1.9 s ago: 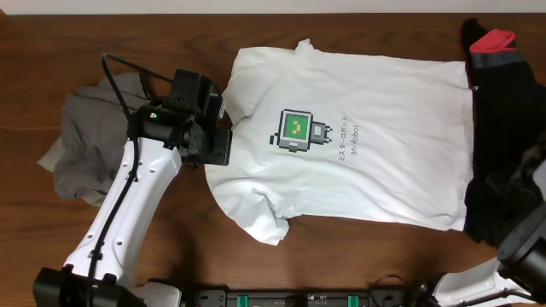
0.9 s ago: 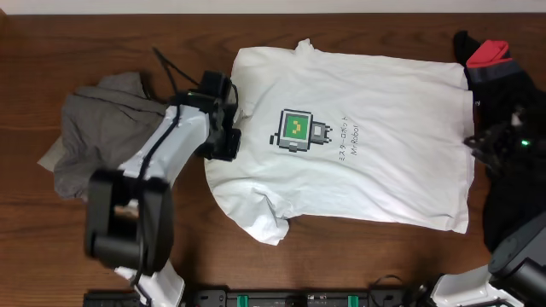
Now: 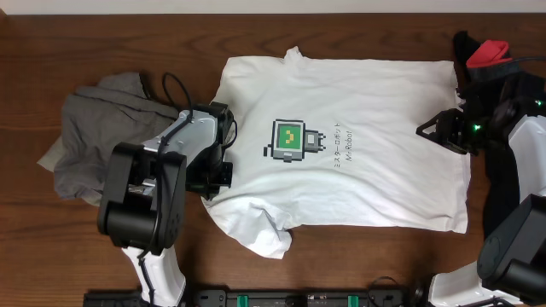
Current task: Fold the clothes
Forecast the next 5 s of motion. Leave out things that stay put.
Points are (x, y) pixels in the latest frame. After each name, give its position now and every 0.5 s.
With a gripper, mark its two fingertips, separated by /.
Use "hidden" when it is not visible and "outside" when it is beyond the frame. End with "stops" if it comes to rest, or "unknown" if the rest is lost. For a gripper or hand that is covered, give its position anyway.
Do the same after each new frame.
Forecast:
robot's left gripper: (210, 199)/(211, 199) (212, 109)/(213, 110) (223, 122)/(224, 122) (207, 103)/(207, 103) (173, 85)/(199, 91) (172, 146)/(198, 146) (234, 232)/(254, 228) (244, 243)/(264, 235) (246, 245)/(246, 245) (224, 241)/(225, 241) (215, 240)/(218, 239)
robot's right gripper: (418, 131)/(428, 136) (417, 134)/(430, 141) (418, 136)/(430, 143) (419, 137)/(429, 144) (422, 141)/(437, 150) (430, 141)/(452, 153) (433, 152)/(463, 166) (435, 152)/(465, 166) (436, 153)/(465, 167) (436, 153)/(465, 167) (435, 168)/(470, 190)

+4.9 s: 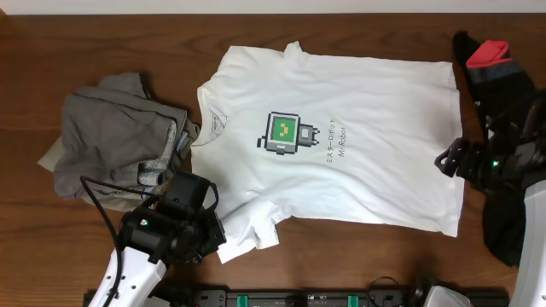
white robot-print T-shirt: (325, 142) (325, 142) (325, 142) (325, 145) (325, 143) (325, 143) (325, 143) (325, 143) (322, 145) (321, 141) (322, 128)
robot's left gripper: (215, 242)/(216, 241) (214, 238)/(221, 236) (215, 234)/(224, 231) (226, 238)/(235, 238) (241, 252)/(254, 257) (241, 259)/(259, 268) (248, 239)/(270, 249) (250, 244)/(262, 249) (244, 252)/(245, 253) (233, 228)/(234, 228) (239, 183)/(240, 184)
robot's right gripper: (437, 162)/(471, 180) (437, 203)/(466, 230) (435, 217)/(453, 242) (444, 227)/(444, 227) (451, 214)/(451, 214) (451, 213)/(451, 213) (448, 212)/(448, 212) (446, 210)/(446, 210) (445, 209)/(445, 209) (457, 195)/(457, 195) (466, 164)/(466, 164)

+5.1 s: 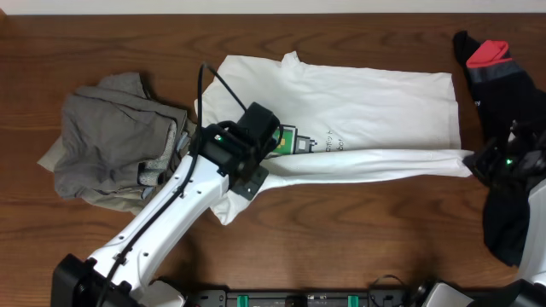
robot's left gripper: (240, 175)/(242, 176) (236, 159)/(237, 160) (242, 142)/(243, 143) (222, 117)/(243, 134) (212, 160)/(245, 172) (228, 163)/(253, 171) (238, 159)/(244, 162) (232, 129)/(232, 130) (213, 103)/(214, 103) (198, 98)/(223, 111) (194, 155)/(224, 159)
robot's right gripper: (466, 158)/(466, 158) (446, 154)/(446, 154) (444, 136)/(444, 136) (432, 122)/(443, 132) (423, 140)/(436, 154) (421, 145)/(434, 158) (421, 145)/(434, 158) (421, 145)/(434, 158) (421, 145)/(434, 158) (420, 146)/(434, 159) (421, 158)/(439, 173)

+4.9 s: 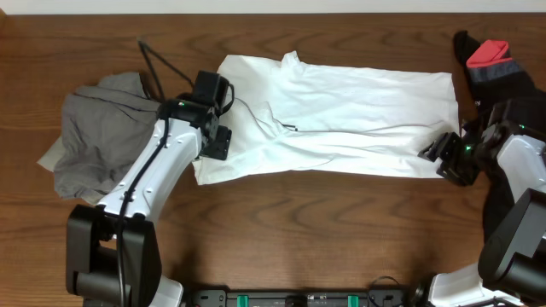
robot's left gripper: (185, 141)/(217, 148) (198, 172)/(218, 172) (200, 178)/(201, 178) (191, 165)/(192, 165) stops
robot's right gripper: (420, 155)/(437, 170) (422, 160)/(440, 176) (427, 162)/(444, 178) (457, 167)/(470, 181) (448, 169)/(458, 180) (452, 178)/(457, 182) (456, 139)/(465, 148) (443, 125)/(454, 133) (449, 142)/(462, 151) (435, 130)/(450, 142) (438, 124)/(448, 140)

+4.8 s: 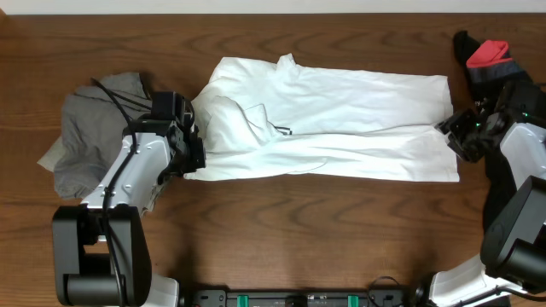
white robot-print T-shirt: (322, 123) (322, 123) (322, 123) (326, 129) (331, 140) (329, 141) (331, 142) (335, 145) stops
robot's left gripper: (191, 164)/(192, 164) (191, 165)/(192, 165) (191, 166)/(192, 165) (191, 167)/(192, 167) (189, 170)/(191, 169) (179, 147)/(192, 145) (232, 141)/(234, 141) (229, 134)/(231, 134) (198, 104)/(219, 109) (217, 111)/(237, 116) (227, 84)/(248, 90)
robot's right gripper: (438, 126)/(448, 142) (436, 135)/(449, 149) (441, 165)/(457, 177) (451, 186)/(451, 186) (465, 195)/(470, 199) (456, 169)/(467, 179) (402, 169)/(407, 172) (409, 186)/(415, 190) (412, 189)/(429, 199) (438, 99)/(462, 111) (448, 95)/(473, 110)

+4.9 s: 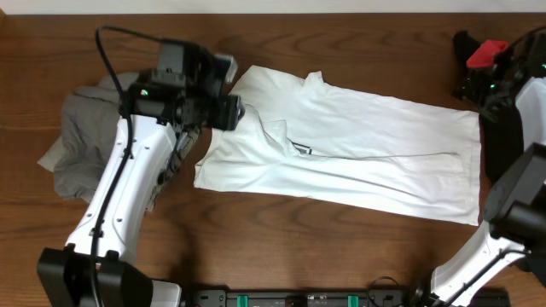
white robot-print T-shirt: (338, 148) (338, 148) (338, 148) (338, 148) (339, 151) (341, 154) (343, 157) (343, 157) (342, 156) (343, 158) (345, 160)
robot's left gripper: (224, 102)/(245, 107) (254, 46)/(273, 50) (263, 70)/(286, 76) (265, 78)/(269, 79) (259, 88)/(260, 88) (260, 125)/(267, 128) (273, 84)/(292, 93) (286, 95)/(298, 101) (292, 95)/(293, 95) (308, 130)/(320, 137) (287, 99)/(307, 110)
robot's right gripper: (452, 92)/(476, 107) (430, 95)/(453, 112) (415, 77)/(441, 89) (427, 79)/(458, 88) (431, 84)/(463, 93) stops

